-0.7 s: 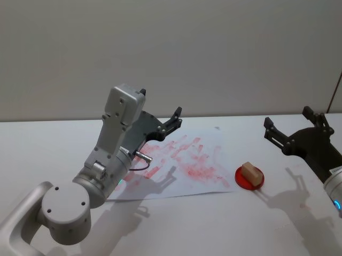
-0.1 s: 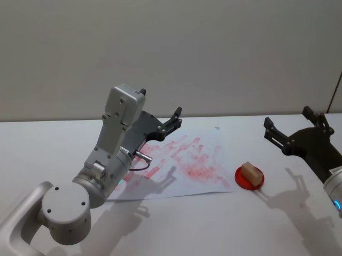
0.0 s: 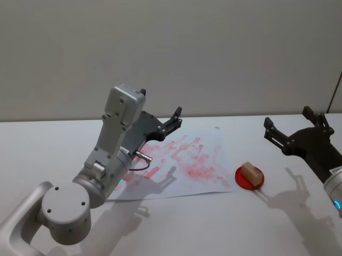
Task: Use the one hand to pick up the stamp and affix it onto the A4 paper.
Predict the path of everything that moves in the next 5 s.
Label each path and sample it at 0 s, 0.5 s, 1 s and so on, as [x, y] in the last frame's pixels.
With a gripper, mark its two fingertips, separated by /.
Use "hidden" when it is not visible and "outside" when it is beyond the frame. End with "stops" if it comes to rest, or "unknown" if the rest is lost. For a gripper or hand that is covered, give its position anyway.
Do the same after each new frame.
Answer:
wooden stamp: [251, 174] [251, 174] [251, 174] [251, 174] [251, 174] [251, 174] [251, 174] [251, 174] [250, 175] [247, 172] [234, 161]
robot's right gripper: [267, 122]/[303, 111] [267, 122]/[303, 111] [267, 123]/[304, 112] [273, 141]/[309, 130] [268, 164]/[301, 153] [252, 174]/[282, 161] [240, 178]/[267, 164] [238, 178]/[260, 166] [244, 175]/[253, 170] [245, 175]/[251, 171] [233, 158]/[239, 154]

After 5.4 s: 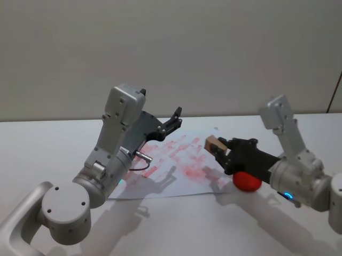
wooden stamp: [215, 147] [199, 164] [197, 156] [195, 148] [193, 140] [232, 138] [255, 156] [256, 168] [252, 173] [249, 173] [249, 174]
robot's right gripper: [211, 148]/[217, 144] [196, 164]/[201, 160] [187, 174]/[192, 170] [184, 172]/[188, 168] [191, 140]/[197, 135] [234, 134]/[240, 130] [255, 160]/[261, 156] [256, 172]/[262, 168] [247, 173]/[253, 170] [239, 176]/[252, 166] [233, 180]/[256, 163]

